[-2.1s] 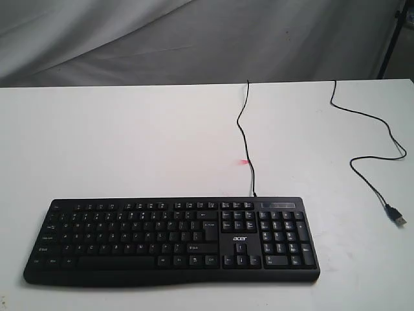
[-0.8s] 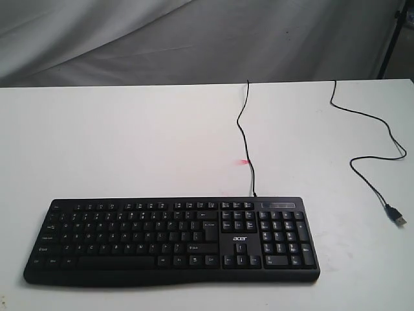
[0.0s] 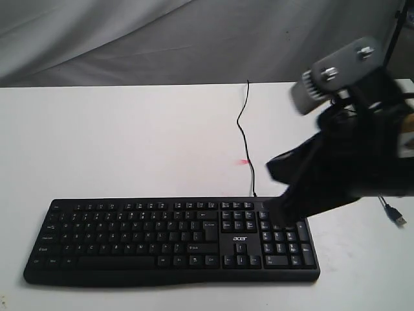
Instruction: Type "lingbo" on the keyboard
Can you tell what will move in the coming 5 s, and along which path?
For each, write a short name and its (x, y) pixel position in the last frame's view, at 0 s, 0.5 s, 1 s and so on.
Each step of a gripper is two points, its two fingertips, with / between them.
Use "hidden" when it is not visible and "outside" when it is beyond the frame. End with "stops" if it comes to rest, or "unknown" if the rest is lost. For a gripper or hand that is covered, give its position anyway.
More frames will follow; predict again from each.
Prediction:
robot's right gripper: (277, 169)/(277, 169) (163, 181)/(163, 181) (142, 204)/(142, 204) (155, 222)/(155, 222) (155, 231)/(155, 231) (157, 234)/(157, 234) (157, 234)/(157, 234) (156, 232)/(156, 232) (142, 221)/(142, 221) (143, 224)/(143, 224) (144, 224)/(144, 224)

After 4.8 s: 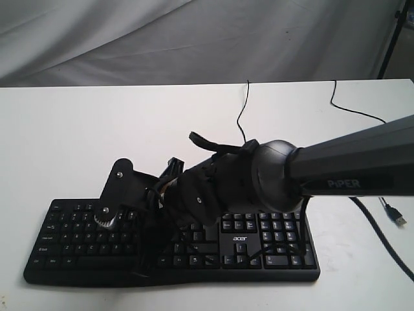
robot's right gripper: (143, 224)/(143, 224) (145, 228)/(145, 228) (144, 225)/(144, 225) (135, 237)/(135, 237) (126, 243)/(126, 243) (121, 241)/(121, 241) (126, 250)/(126, 250) (119, 244)/(119, 244) (109, 237)/(109, 237) (107, 233)/(107, 233) (108, 232)/(108, 232)

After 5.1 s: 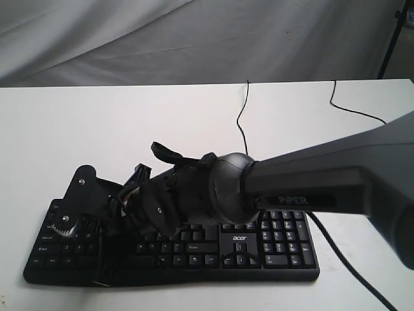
robot's right gripper: (108, 232)/(108, 232) (109, 236)/(109, 236) (106, 229)/(106, 229) (114, 240)/(114, 240) (113, 244)/(113, 244) (113, 250)/(113, 250) (132, 218)/(132, 218) (155, 218)/(155, 218) (156, 220)/(156, 220) (158, 225)/(158, 225) (149, 197)/(149, 197)

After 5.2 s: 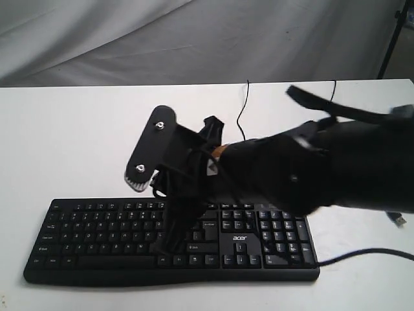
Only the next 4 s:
robot's right gripper: (160, 186)/(160, 186) (243, 211)/(243, 211) (276, 242)/(276, 242) (393, 144)/(393, 144) outside outside outside outside outside

